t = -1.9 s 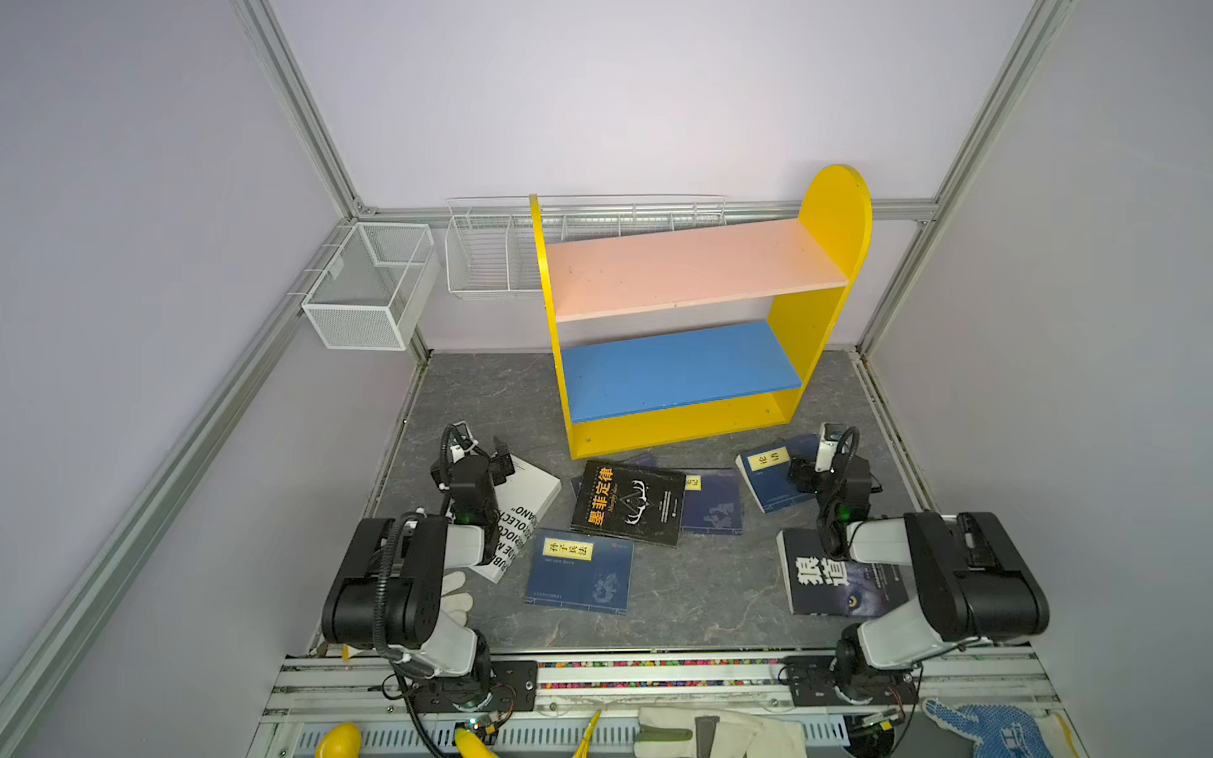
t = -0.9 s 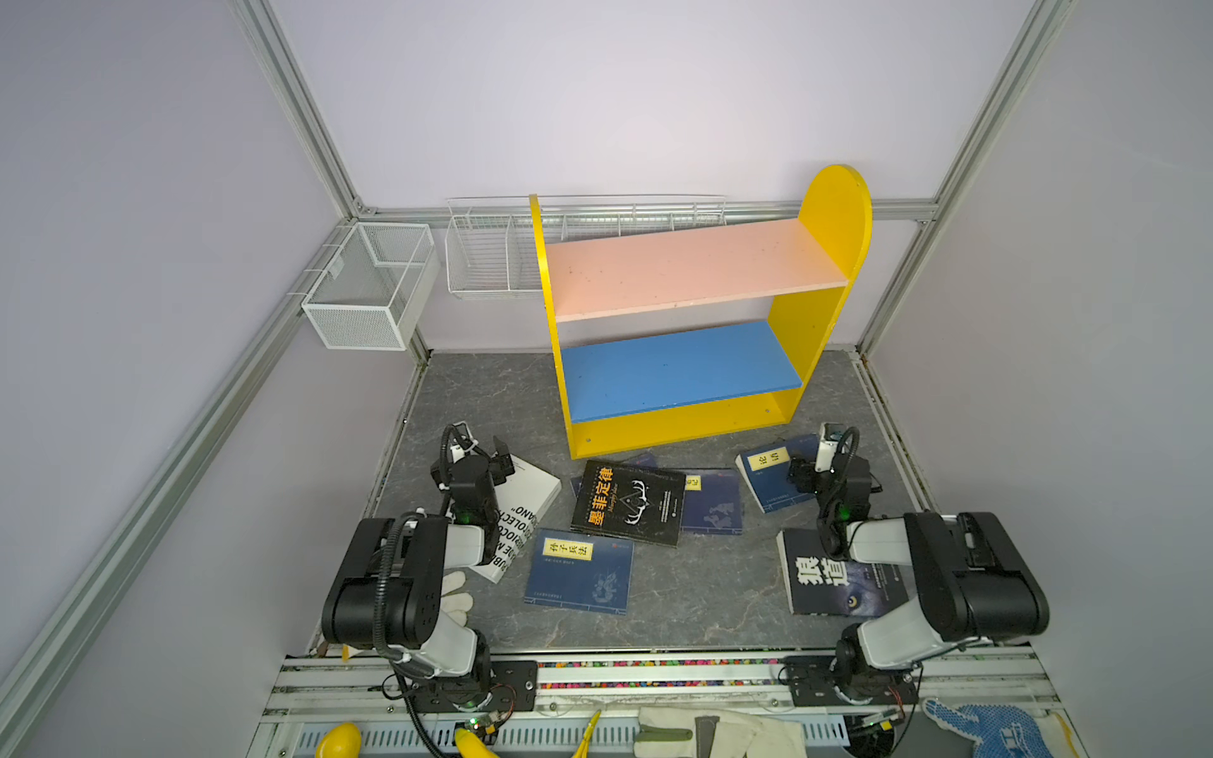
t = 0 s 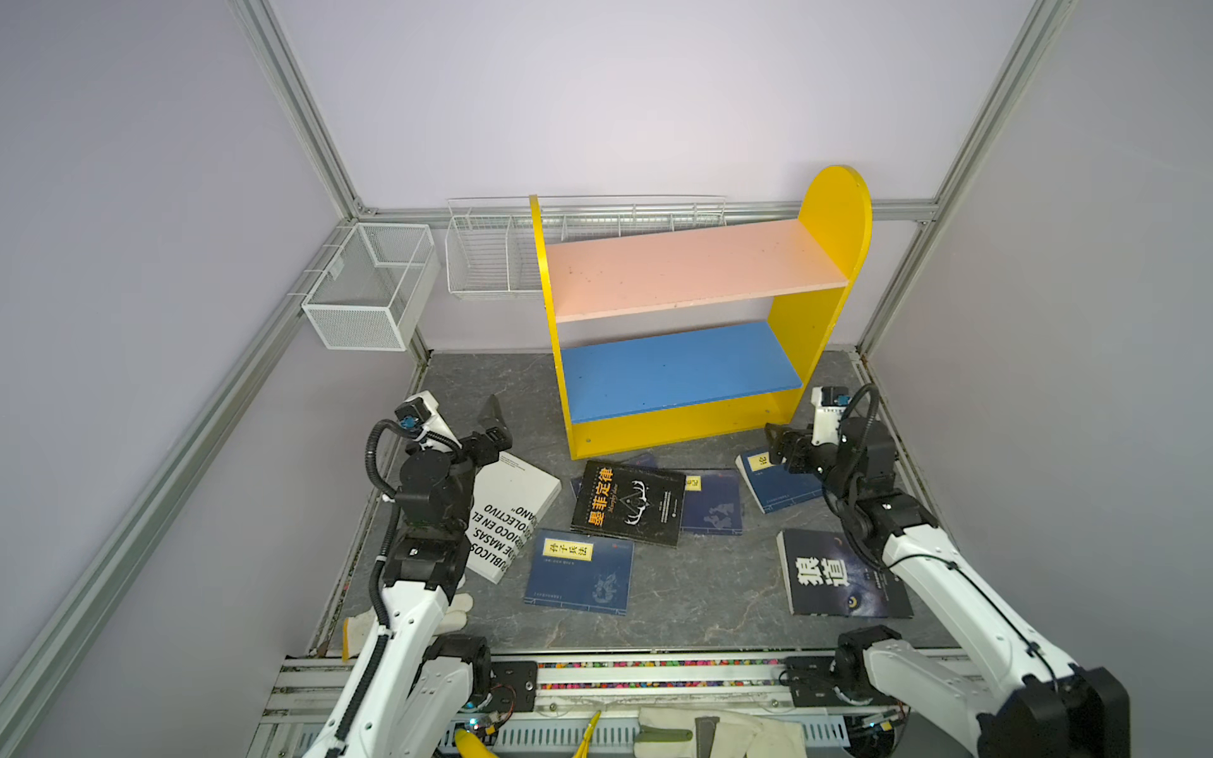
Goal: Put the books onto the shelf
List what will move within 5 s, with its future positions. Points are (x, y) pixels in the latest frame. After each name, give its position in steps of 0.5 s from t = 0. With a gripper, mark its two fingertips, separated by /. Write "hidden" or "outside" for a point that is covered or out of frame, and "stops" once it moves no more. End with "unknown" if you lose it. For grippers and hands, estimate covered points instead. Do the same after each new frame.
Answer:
black book with antlers: (629, 500) (629, 500) (629, 500) (631, 500) (627, 498) (620, 494) (621, 485) (661, 447) (675, 414) (667, 398) (650, 362)
robot's left gripper: (444, 417)/(494, 399) (578, 493)/(608, 475) (573, 487)/(614, 473) (579, 506)/(620, 497) (601, 497)/(637, 487) (607, 494)/(641, 483) (603, 489)/(636, 476) (578, 457)/(611, 443) (623, 456)/(641, 435) (629, 434)/(636, 417) (567, 428)/(587, 403)
robot's right gripper: (766, 426)/(807, 427) (672, 505)/(705, 502) (671, 515)/(708, 523) (649, 527)/(684, 542) (649, 523)/(668, 533) (648, 515)/(658, 521) (647, 512)/(651, 514) (705, 471)/(709, 474) (714, 446)/(718, 447) (712, 423)/(715, 424) (689, 379)/(692, 380)

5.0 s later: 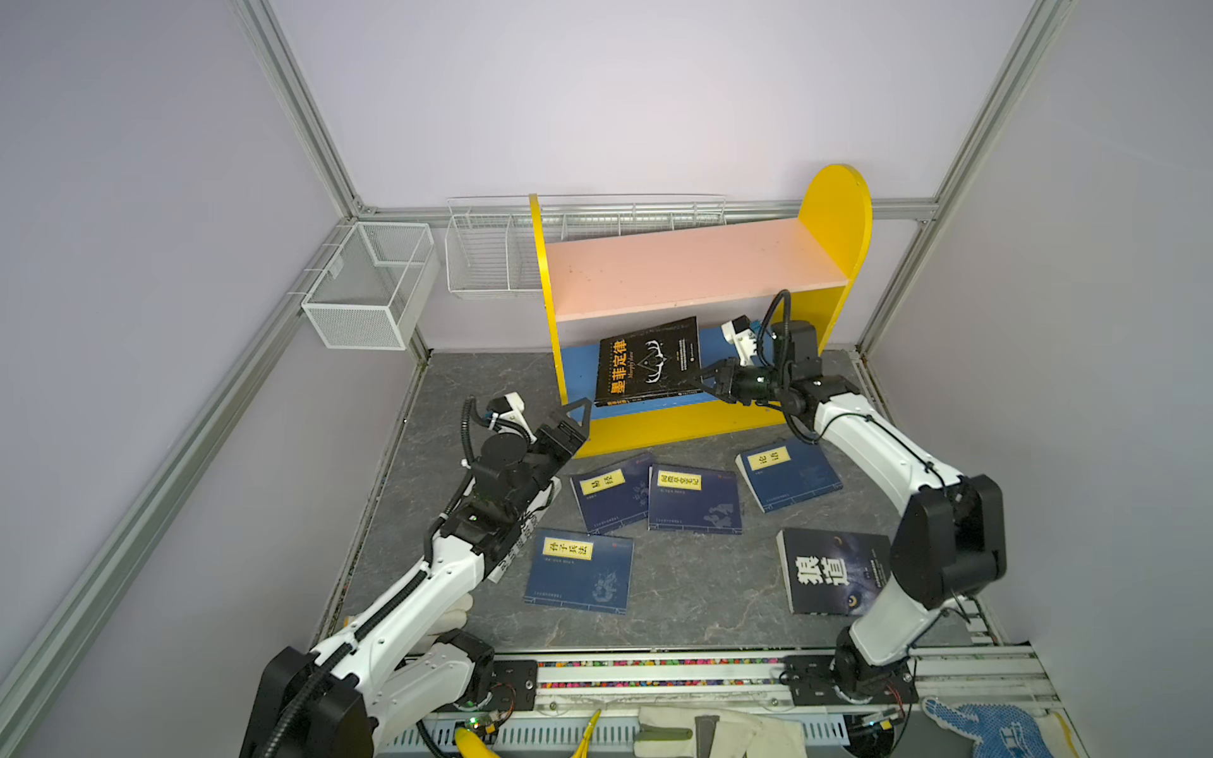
black book with antlers: (650, 362) (628, 371) (617, 372) (618, 377) (620, 379) (616, 379) (615, 379) (611, 379) (605, 381) (580, 386) (576, 387)
yellow bookshelf: (690, 330) (690, 330) (690, 330) (690, 330) (690, 330) (690, 330) (687, 330) (683, 330) (677, 331) (652, 337) (650, 337)
robot's left gripper: (567, 428)/(587, 403) (529, 447)/(557, 421) (531, 442)/(562, 416) (533, 436)/(566, 412) (538, 409)/(574, 388) (543, 383)/(580, 369) (550, 376)/(580, 366) (550, 375)/(579, 371) (544, 375)/(574, 370) (499, 375)/(533, 363) (535, 392)/(569, 389)
robot's right gripper: (689, 379)/(692, 380) (669, 377)/(671, 379) (658, 379)/(660, 381) (656, 381)/(668, 387) (664, 375)/(680, 379) (654, 381)/(669, 384) (659, 387)/(676, 390) (669, 399)/(687, 403) (673, 397)/(692, 398) (682, 430)/(703, 431) (703, 468)/(730, 471)

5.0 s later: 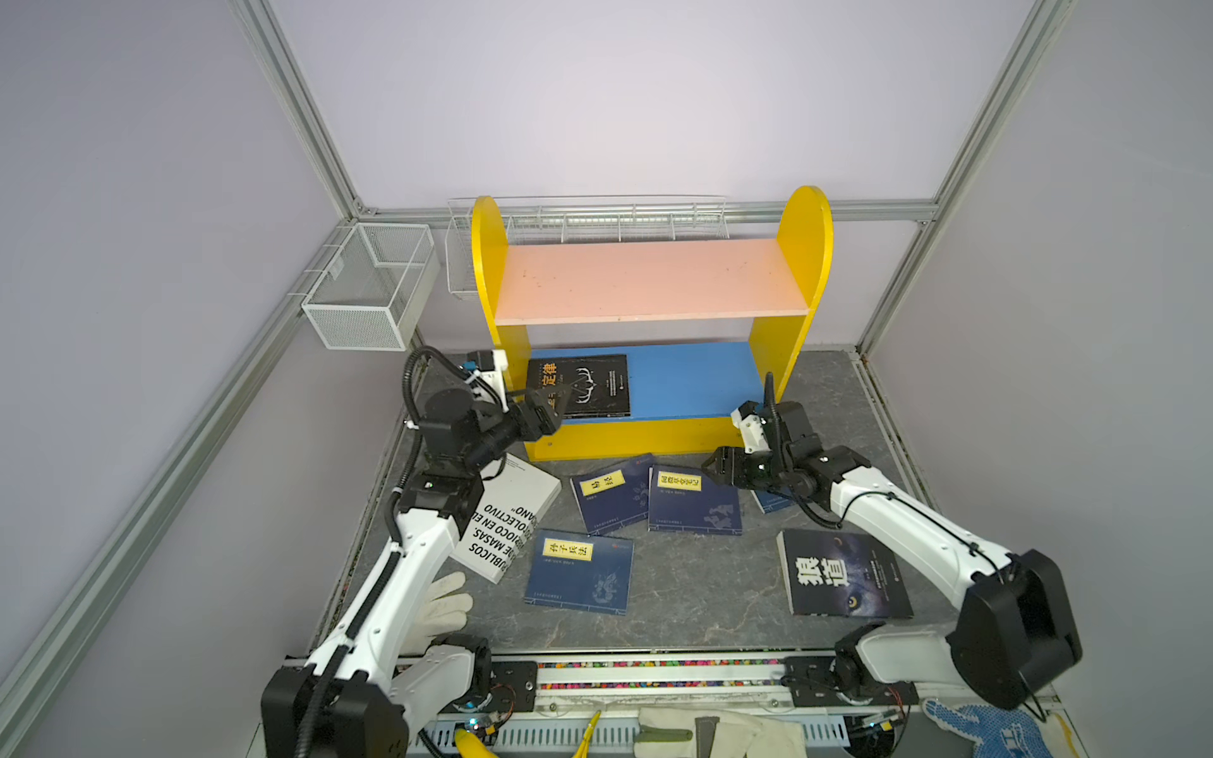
navy book with long label: (694, 500) (694, 500) (692, 498) (677, 491) (678, 492) (676, 491) (668, 500) stops
robot's left gripper: (535, 392)/(569, 389) (611, 501)/(649, 500) (632, 490)/(669, 488) (643, 482)/(673, 479) (647, 476)/(664, 474) (640, 477)/(658, 474) (654, 462)/(675, 456) (634, 477)/(658, 472) (600, 504)/(634, 492) (612, 535)/(643, 520) (633, 517)/(655, 504)
robot's right gripper: (703, 468)/(730, 471) (712, 497)/(753, 505) (703, 493)/(738, 501) (686, 475)/(715, 481) (682, 474)/(710, 480) (677, 473)/(704, 480) (668, 472)/(693, 479) (664, 472)/(688, 480) (678, 487)/(708, 494) (675, 487)/(707, 494) (670, 480)/(699, 488)

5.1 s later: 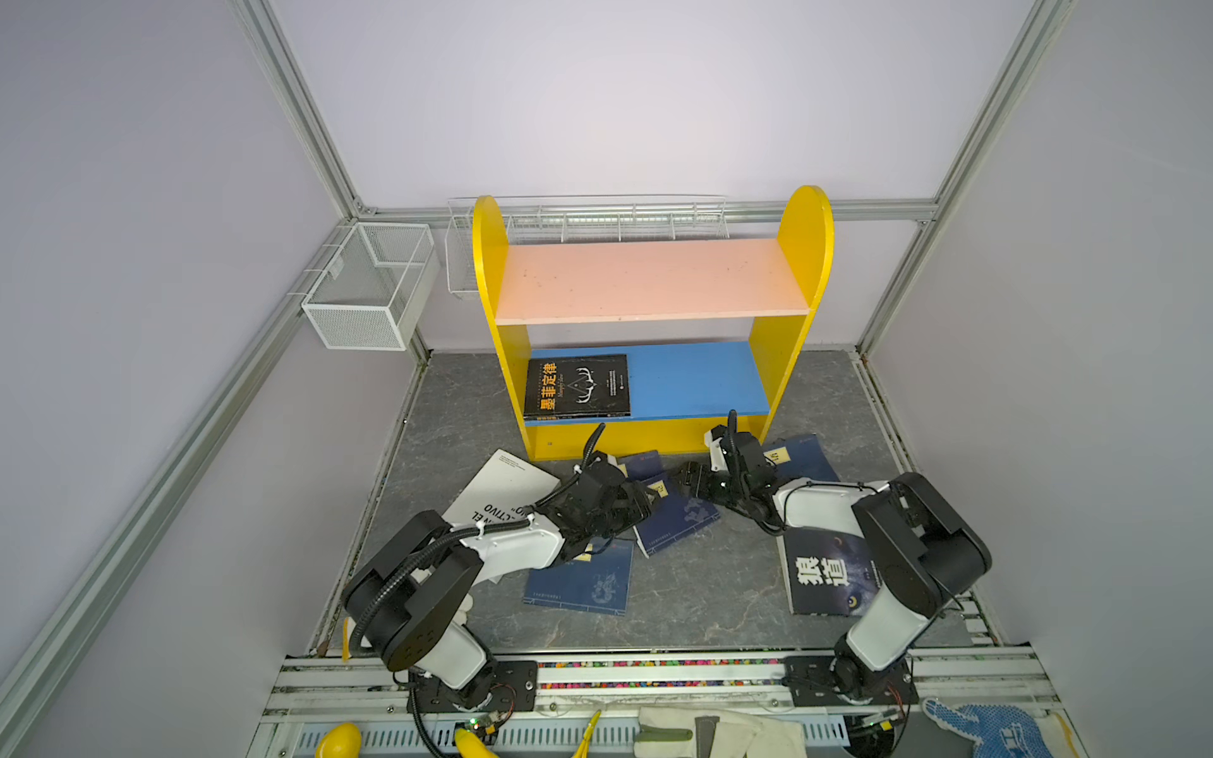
navy book with long label: (669, 508) (673, 500) (663, 495) (654, 444) (670, 439) (678, 435) (683, 428) (687, 422) (682, 414) stops
robot's left gripper: (638, 509)/(659, 496) (643, 495)/(650, 491) (639, 485)/(642, 484) (612, 429)/(615, 428) (630, 428)/(632, 428) (641, 422)/(643, 422) (620, 404)/(637, 401) (603, 443)/(628, 430) (642, 441)/(648, 425) (651, 414)/(650, 405) (641, 407)/(649, 402)
robot's right gripper: (669, 480)/(698, 487) (668, 478)/(697, 486) (679, 485)/(710, 495) (705, 463)/(719, 462) (707, 458)/(709, 457) (704, 455)/(705, 456) (713, 443)/(714, 444) (714, 432)/(715, 434) (707, 419)/(708, 422) (707, 423)/(708, 425) (701, 428)/(701, 430)

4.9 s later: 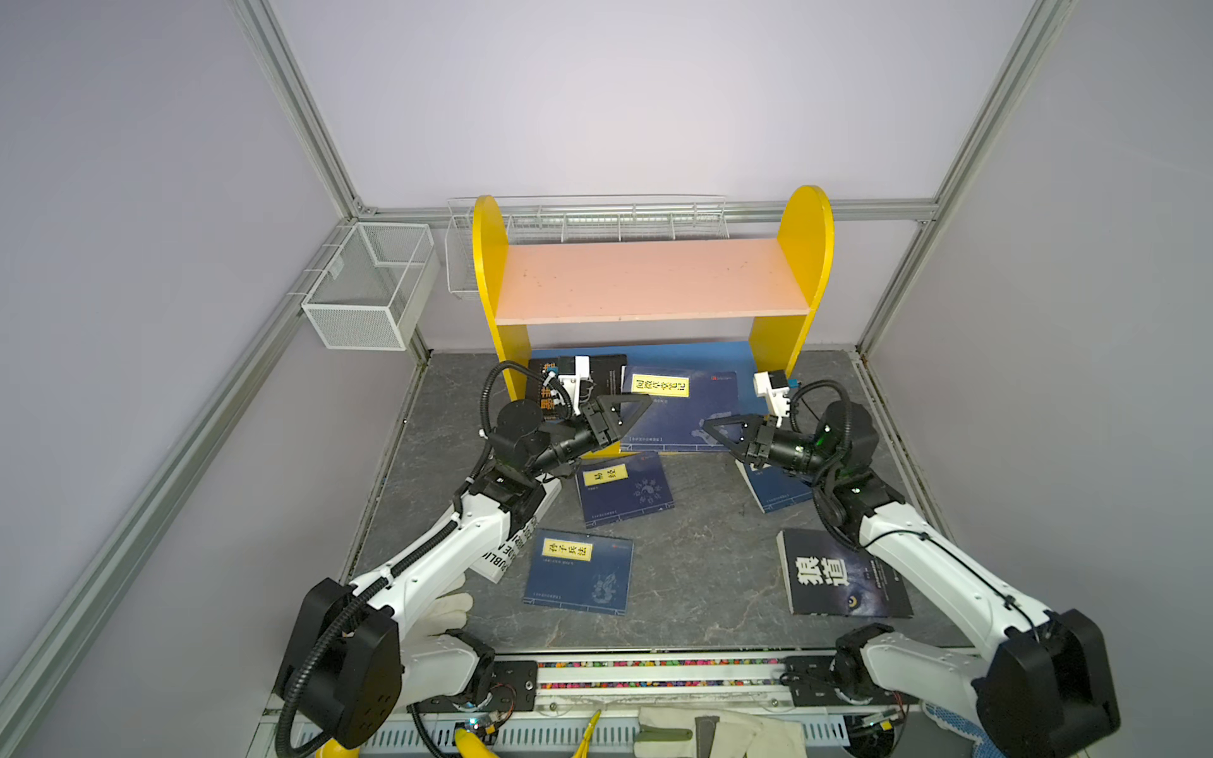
navy book with long label: (680, 409) (677, 421) (673, 426) (665, 422) (661, 412) (684, 388) (709, 378) (725, 378) stops
robot's left gripper: (642, 406)/(649, 400) (633, 405)/(645, 402) (632, 406)/(637, 405) (632, 405)/(634, 404) (624, 400)/(627, 399) (657, 372)/(659, 371) (681, 358)/(683, 357) (697, 362)/(700, 361) (691, 375)/(694, 374) stops
robot's right gripper: (703, 425)/(703, 427) (698, 437)/(699, 439) (697, 444)/(697, 446) (693, 440)/(696, 446) (716, 439)/(733, 453) (742, 448)/(771, 463) (751, 450)/(781, 467) (762, 447)/(793, 464) (769, 445)/(804, 463) stops

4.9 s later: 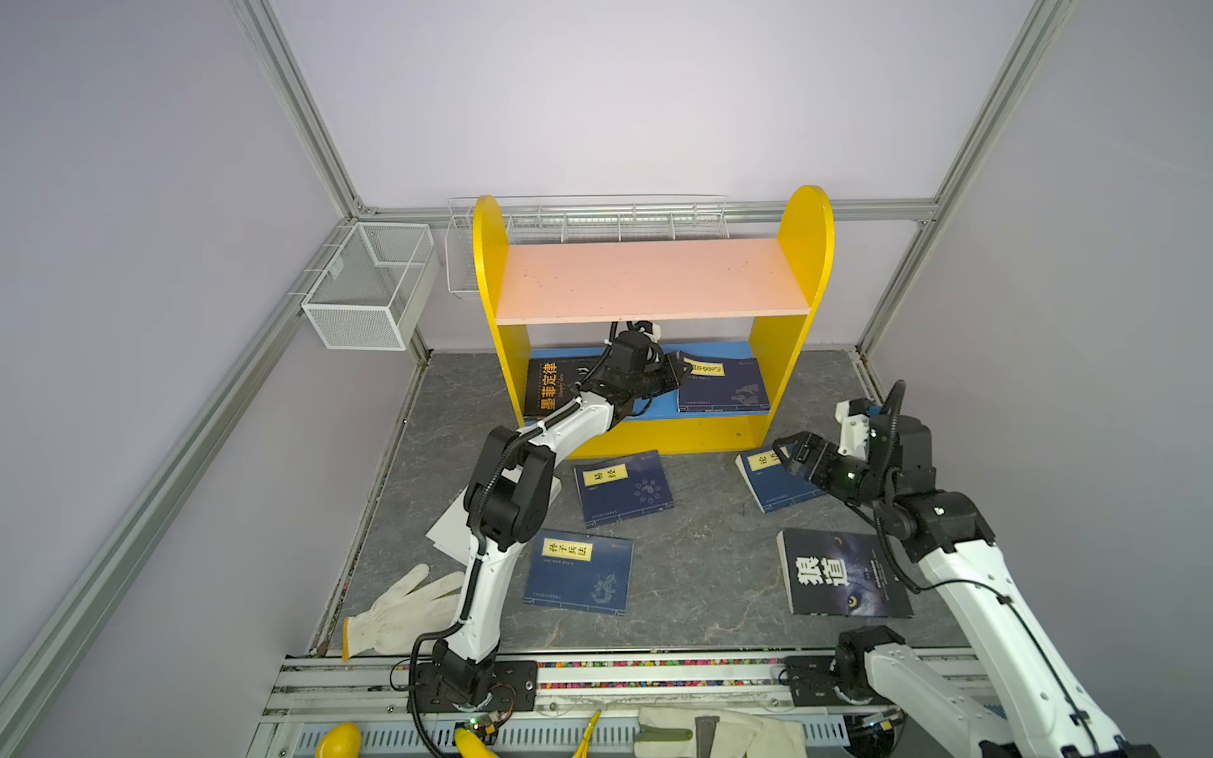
robot's left gripper: (691, 370)/(693, 369) (688, 375)/(706, 369) (680, 374)/(715, 367) (658, 377)/(698, 377) (689, 395)/(724, 401) (742, 520)/(775, 529) (743, 498)/(779, 495) (735, 479)/(770, 471) (742, 468)/(773, 460) (741, 471)/(770, 465) (759, 459)/(785, 455)
robot's right gripper: (775, 444)/(810, 463) (775, 444)/(810, 463) (777, 444)/(812, 463) (776, 445)/(811, 464) (794, 456)/(832, 477) (817, 510)/(856, 540) (822, 471)/(859, 497) (804, 444)/(838, 470) (798, 443)/(825, 466) (795, 446)/(821, 468) (791, 449)/(816, 471)

